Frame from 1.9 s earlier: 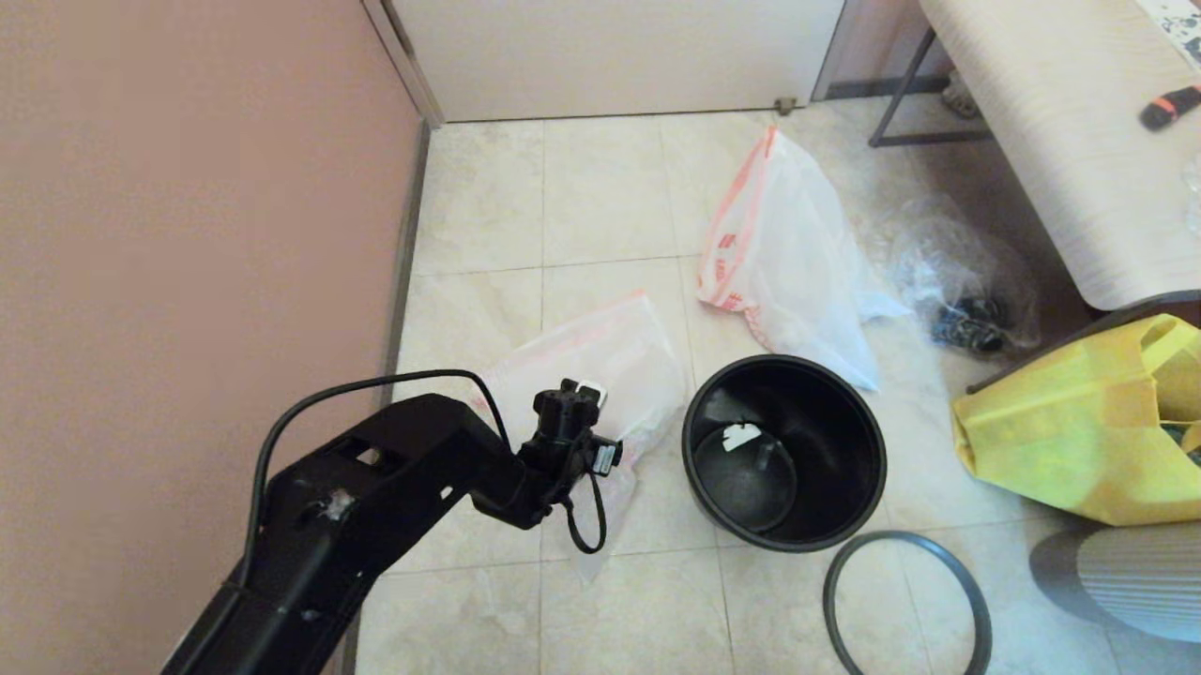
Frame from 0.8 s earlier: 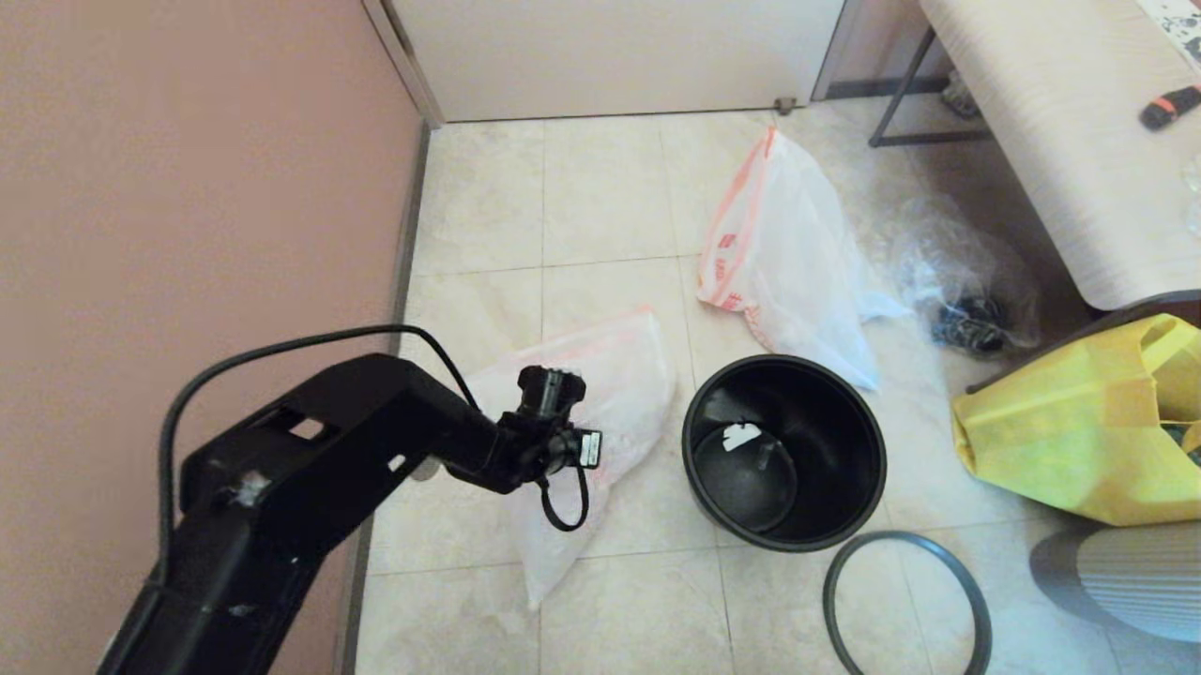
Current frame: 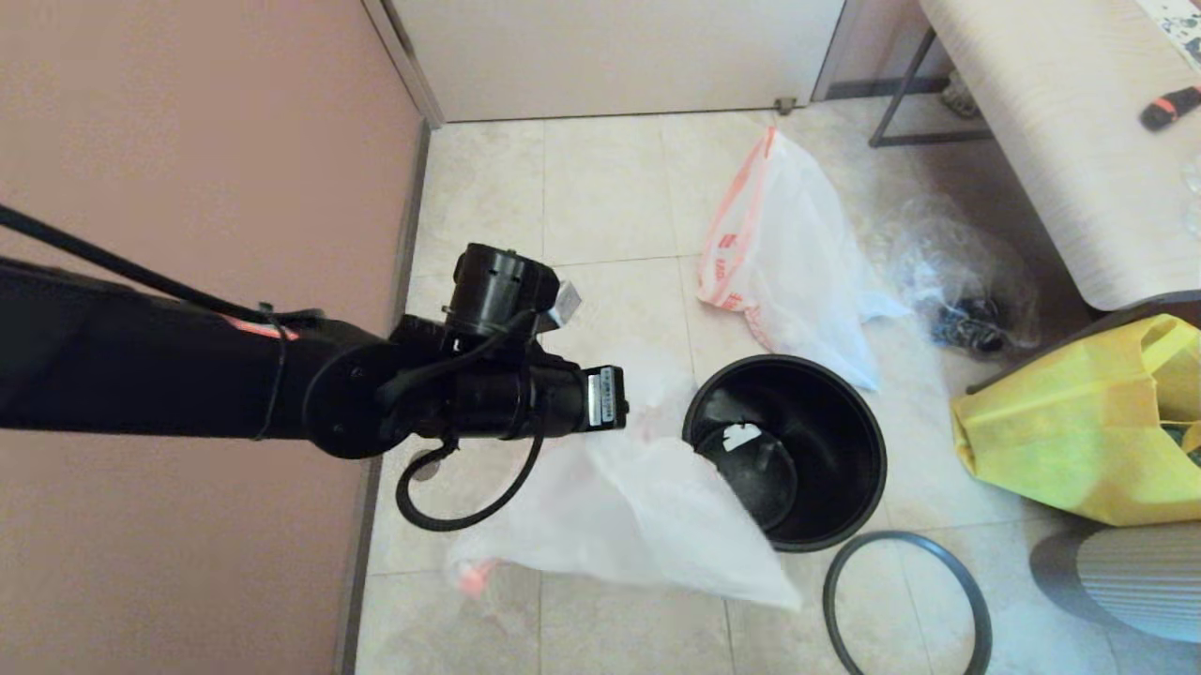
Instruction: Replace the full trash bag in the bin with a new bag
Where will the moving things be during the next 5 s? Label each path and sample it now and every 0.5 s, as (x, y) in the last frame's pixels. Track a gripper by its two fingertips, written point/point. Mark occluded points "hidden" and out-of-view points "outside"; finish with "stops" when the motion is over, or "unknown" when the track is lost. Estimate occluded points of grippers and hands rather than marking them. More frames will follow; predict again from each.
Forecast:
white plastic bag with red drawstring: (612, 493) (707, 488) (784, 491) (768, 461) (751, 461) (740, 464) (730, 467) (734, 463) (760, 450) stops
black round trash bin: (784, 452) (784, 452) (784, 452) (784, 456) (773, 469) (763, 476) (752, 484) (755, 479) (777, 455) stops
robot's left gripper: (626, 409)/(627, 409) (734, 403)/(736, 403) (799, 403)/(801, 403) (747, 430)/(748, 431) (733, 435)/(734, 436) (716, 459)/(717, 460) (698, 463)/(699, 463) (709, 458)/(710, 458) (751, 450)/(751, 450) (750, 443)/(765, 456) (749, 405)/(795, 436)

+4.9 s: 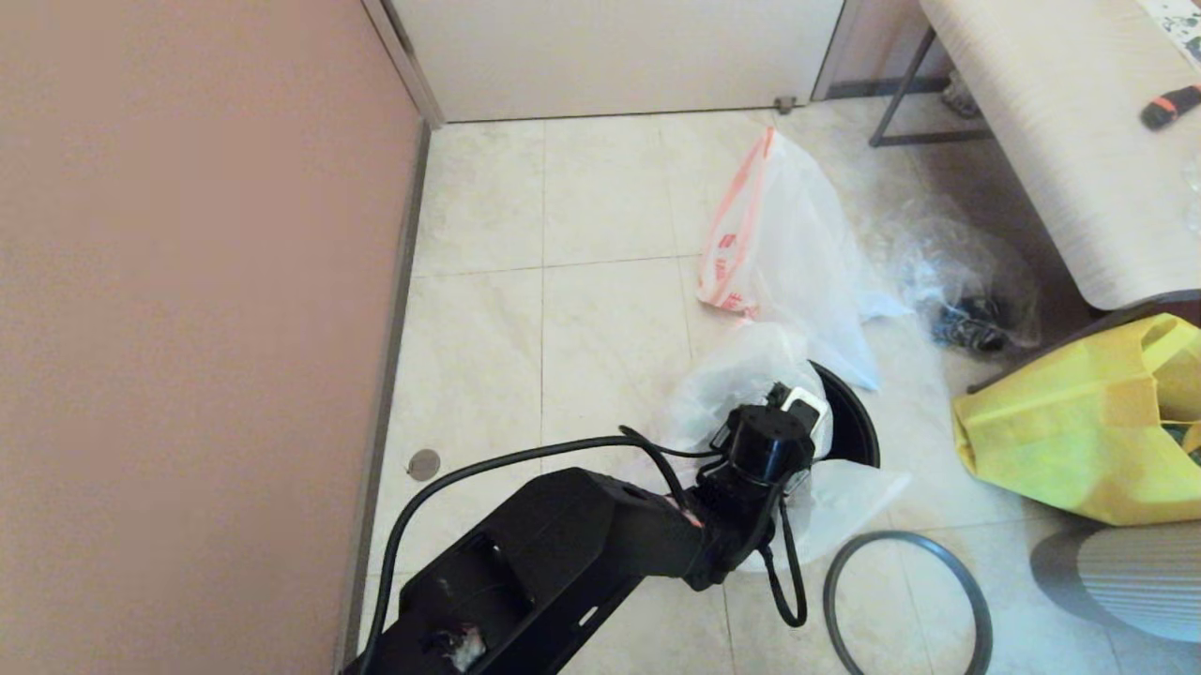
robot's left gripper: (750, 409)/(794, 439) (738, 421)/(803, 454) (745, 450)/(812, 474) (714, 453)/(715, 453) (606, 472)/(631, 471) (590, 464)/(634, 469) (602, 489)/(644, 505) (623, 487)/(652, 499) (640, 504)/(641, 505) (672, 495)/(672, 495) (758, 478)/(760, 478)

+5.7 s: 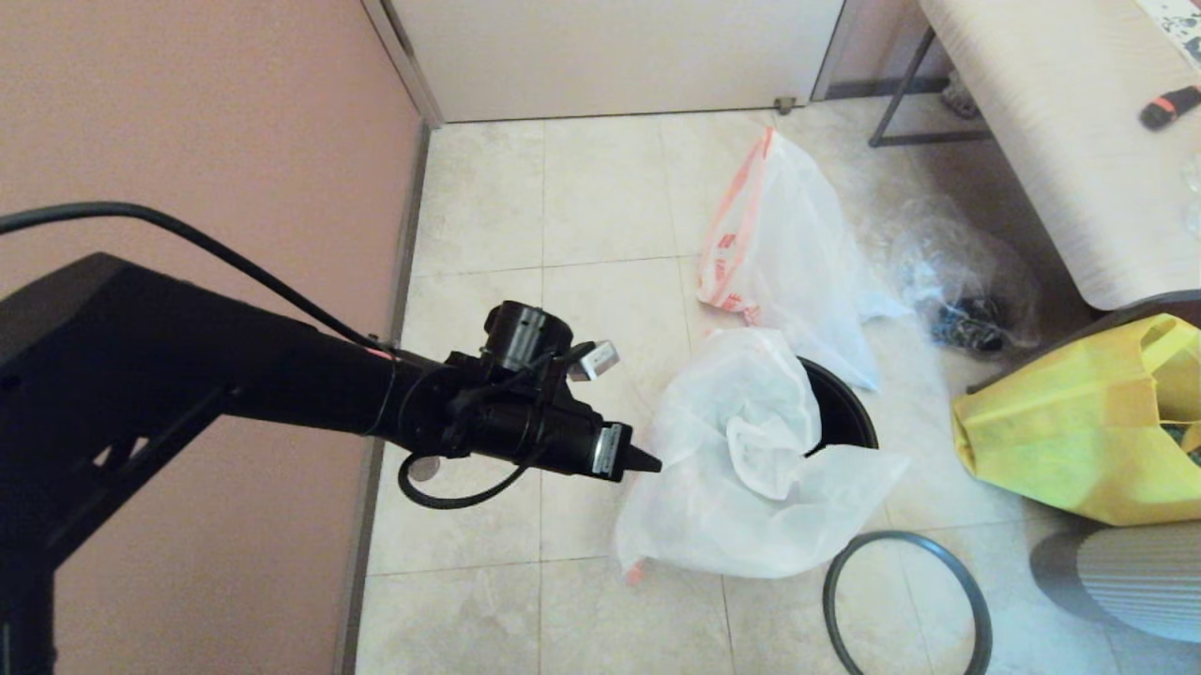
robot's left gripper: (644, 464)/(661, 468) (592, 482)/(626, 507) (599, 496)/(638, 532) (633, 501)/(669, 544) (640, 509)/(667, 539) (656, 518)/(657, 519) (649, 524)/(649, 525) (640, 510)/(641, 511) (622, 510)/(637, 526) (629, 507)/(655, 543) (648, 502)/(678, 541)

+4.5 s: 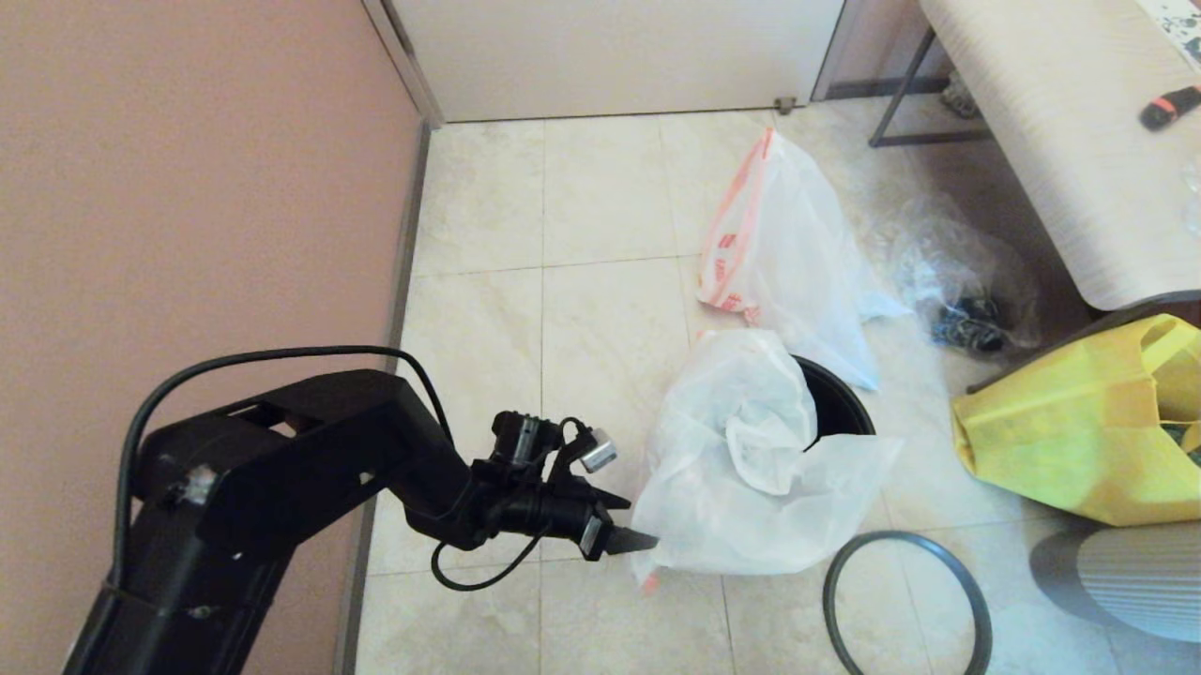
robot's left gripper: (630, 505)/(657, 541) (650, 503)/(680, 543) (656, 522)/(678, 559) (669, 537)/(670, 538) (659, 539)/(660, 539) (646, 533)/(646, 534) (597, 519)/(597, 519) (610, 558)/(622, 574) (612, 563)/(642, 607) (630, 537)/(673, 595) (636, 566)/(681, 637)

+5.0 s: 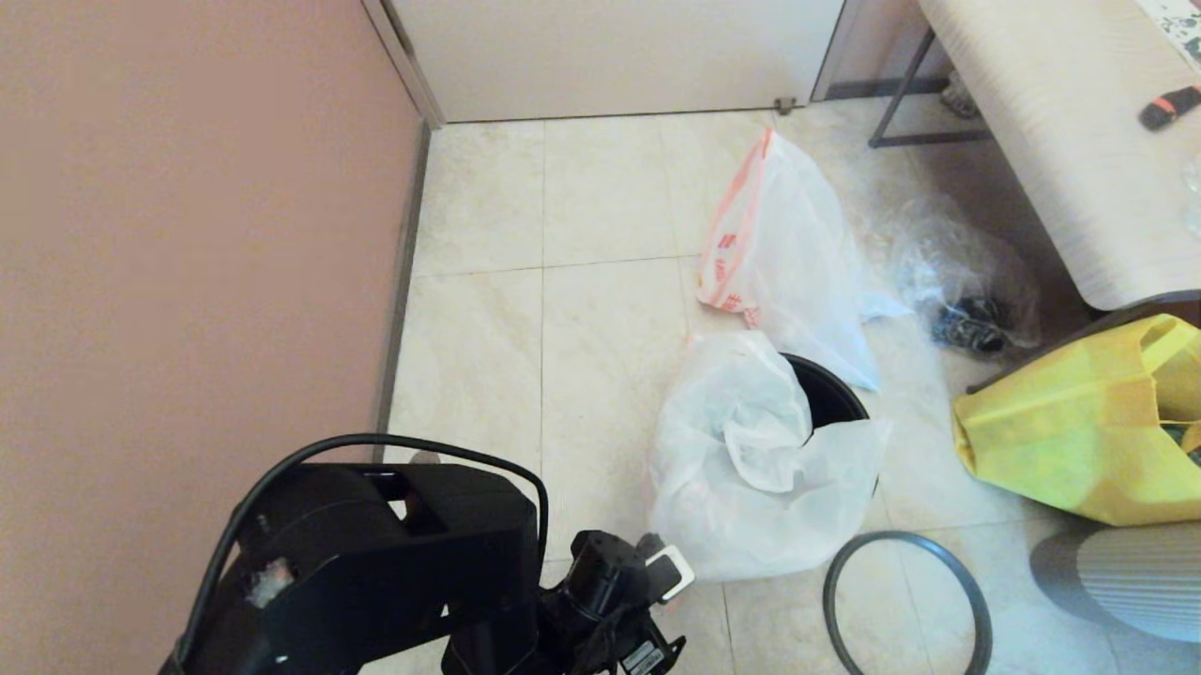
white plastic bag with red drawstring: (760, 465) (760, 465) (760, 463) (764, 463) (769, 455) (773, 445) (786, 461) (794, 456) (801, 448) (809, 434) (815, 419)
robot's left gripper: (636, 566)/(681, 637) (642, 537)/(691, 601) (652, 549)/(672, 575) (661, 553)/(662, 554) (682, 520)/(683, 521) (765, 480)/(766, 481) (809, 494)/(811, 495) (859, 517)/(861, 518) (882, 489)/(883, 490) (911, 444)/(912, 446) (902, 412)/(904, 413)
robot's right gripper: outside outside outside outside outside outside outside outside outside outside (1019, 530)/(1021, 530)

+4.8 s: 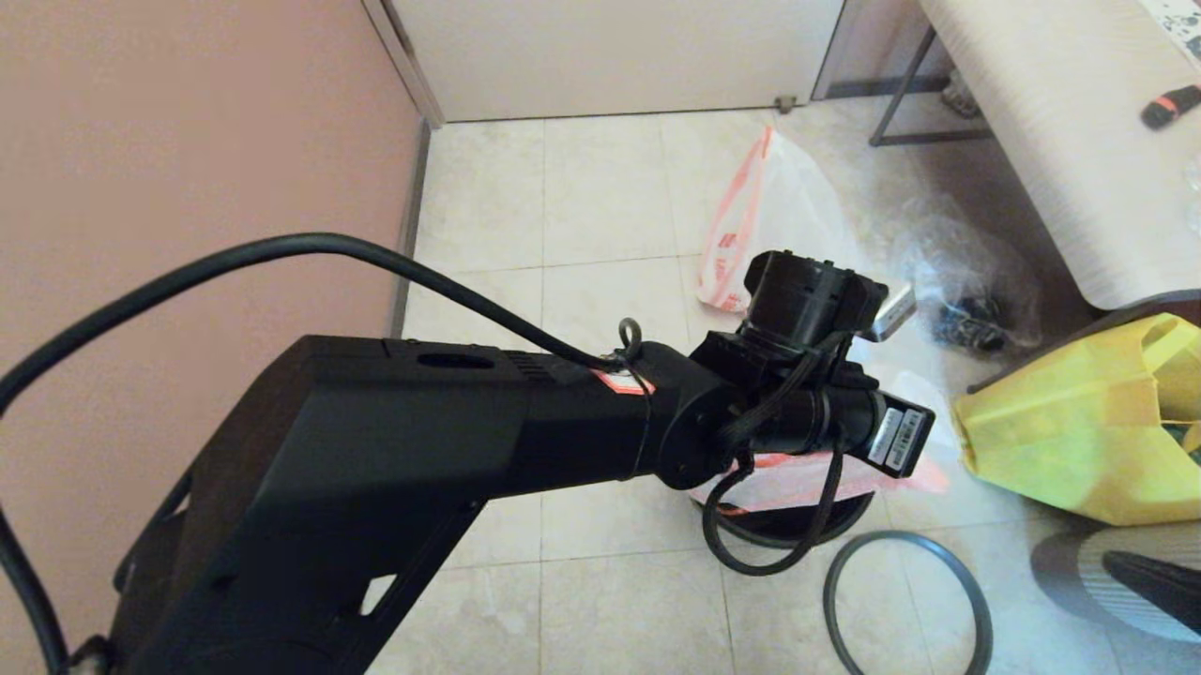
white plastic bag with red drawstring: (816, 420) (814, 418) (813, 416) (812, 416) (811, 416) (805, 414) (799, 420) (793, 429) (789, 436) stops
robot's left gripper: (910, 418)/(912, 419) (890, 412)/(892, 413) (884, 407)/(886, 408) (884, 409)/(886, 410) (873, 417)/(875, 418) (855, 408)/(857, 408) (820, 372)/(867, 387) (707, 451)/(778, 485) (684, 474)/(694, 479) (667, 490)/(672, 494) (669, 546)/(719, 580)
robot's right gripper: (1106, 550)/(1108, 549) (920, 530)/(921, 530) (862, 498)/(872, 495) (826, 503)/(885, 489) (827, 442)/(881, 436) (856, 426)/(858, 426) (872, 428)/(874, 428) (865, 437)/(867, 436) (863, 438)/(864, 438) (859, 437)/(861, 436) (860, 427)/(861, 427)

